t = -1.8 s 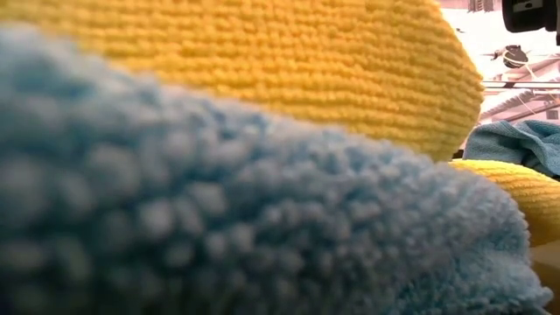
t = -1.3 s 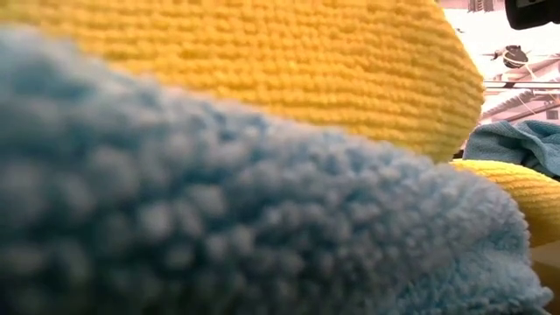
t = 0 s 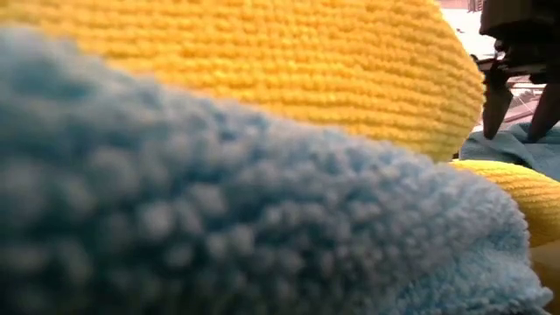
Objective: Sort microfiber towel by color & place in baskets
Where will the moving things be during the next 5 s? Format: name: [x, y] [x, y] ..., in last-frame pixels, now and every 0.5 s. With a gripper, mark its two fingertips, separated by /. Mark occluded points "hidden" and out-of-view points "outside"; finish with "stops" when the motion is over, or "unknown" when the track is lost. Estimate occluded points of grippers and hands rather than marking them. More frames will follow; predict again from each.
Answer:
blue microfiber towel with tag: [521, 158] [522, 158] [523, 158] [525, 172] [518, 164] [504, 91] hidden hidden hidden hidden hidden
robot's left gripper: outside outside outside outside outside outside outside outside outside [423, 2]/outside outside
robot's right gripper: [528, 140]/[488, 138] [481, 148]/[455, 144] [465, 165]/[446, 161] [492, 211]/[470, 208] [481, 195]/[479, 195] [449, 70]/[449, 70] outside outside outside outside outside

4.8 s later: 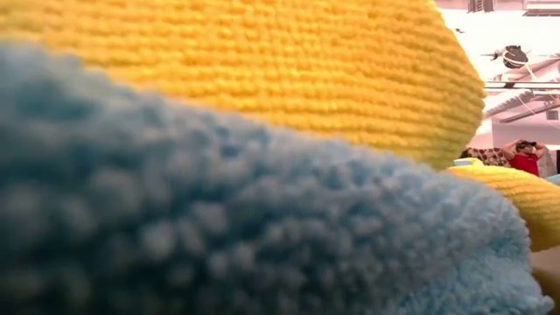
robot's left gripper: outside outside outside [400, 21]/[424, 6] [395, 36]/[415, 28] [377, 58]/[390, 57] [377, 60]/[391, 60] [380, 56]/[394, 53] [379, 53]/[394, 49] [382, 54]/[398, 47] [412, 77]/[429, 53]

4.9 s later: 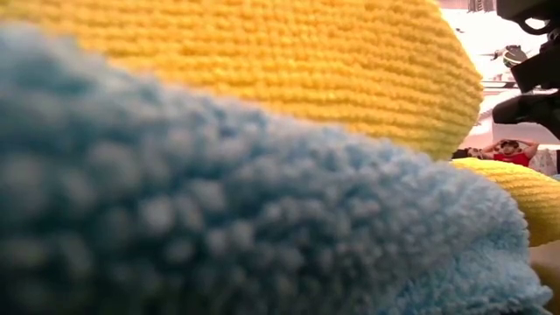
yellow microfiber towel: [289, 79] [289, 79] [289, 79] [291, 84] [300, 72] [319, 36] [294, 27] [292, 109] [305, 162] [304, 162] [295, 151]
blue microfiber towel: [236, 206] [236, 206] [236, 206] [239, 213] [221, 200] [186, 157] [199, 174] [209, 213] [206, 223] stops
robot's left gripper: [405, 82]/[422, 69] [379, 100]/[381, 45] [360, 132]/[349, 57] [345, 208]/[334, 195] [350, 84]/[349, 82] outside outside [319, 25]/[313, 9] [345, 61]/[343, 42] [345, 127]/[358, 109] [321, 158]/[320, 160]

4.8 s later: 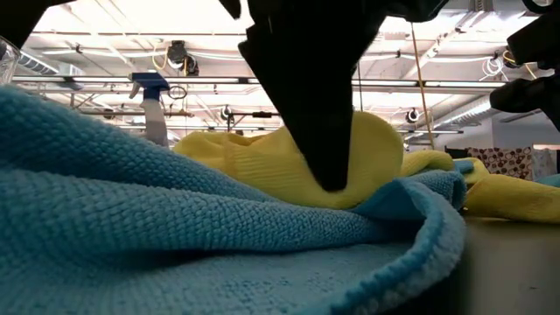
yellow microfiber towel: [303, 164] [284, 131] [302, 79] [273, 61] [176, 14] hidden hidden hidden [33, 21] [21, 20] [16, 22]
robot's left gripper: [334, 158]/[339, 169] [313, 105]/[313, 104] outside outside outside outside outside outside outside outside outside
robot's right gripper: outside outside outside outside outside outside outside outside outside/[545, 132] outside/[530, 124] [528, 88]/[483, 102]

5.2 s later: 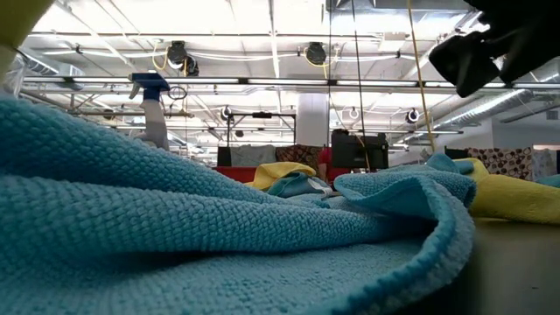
robot's left gripper: outside outside outside outside outside outside outside outside [225, 62]/[226, 65] [305, 49]/[308, 45] [311, 80]/[314, 78]
robot's right gripper: [501, 80]/[462, 94] [458, 66]/[426, 77] [458, 70]/[426, 81] [462, 75]/[430, 85] [463, 77]/[431, 87] [463, 77]/[431, 86] [422, 60]/[398, 67] [368, 52]/[357, 56] [322, 105]/[320, 105] [304, 117]/[307, 121] [288, 134]/[294, 137]

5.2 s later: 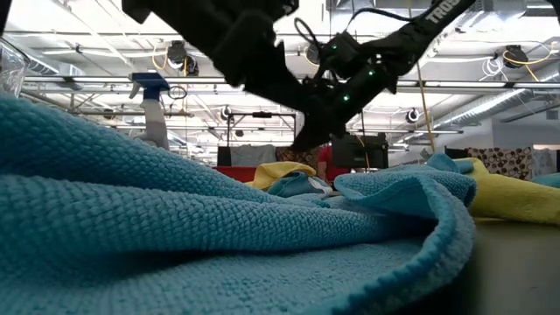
blue microfiber towel: [212, 224] [212, 224] [212, 224] [212, 224] [210, 224] [216, 220] [297, 190] [449, 100] [541, 45] hidden hidden
robot's left gripper: [316, 105]/[318, 106] [304, 124]/[304, 126] [293, 132]/[291, 136] [276, 138]/[270, 139] [256, 123]/[243, 121] [252, 114]/[237, 110] [261, 110]/[245, 108] [289, 101]/[280, 99] [305, 101]/[300, 99] [311, 109]/[309, 108] [319, 107]/[319, 106]
robot's right gripper: [292, 149]/[297, 150] [321, 166]/[319, 167] [374, 125]/[343, 139] [397, 92]/[347, 104] [376, 198]/[310, 190] [370, 231]/[332, 228] [383, 139]/[381, 139] outside outside outside outside

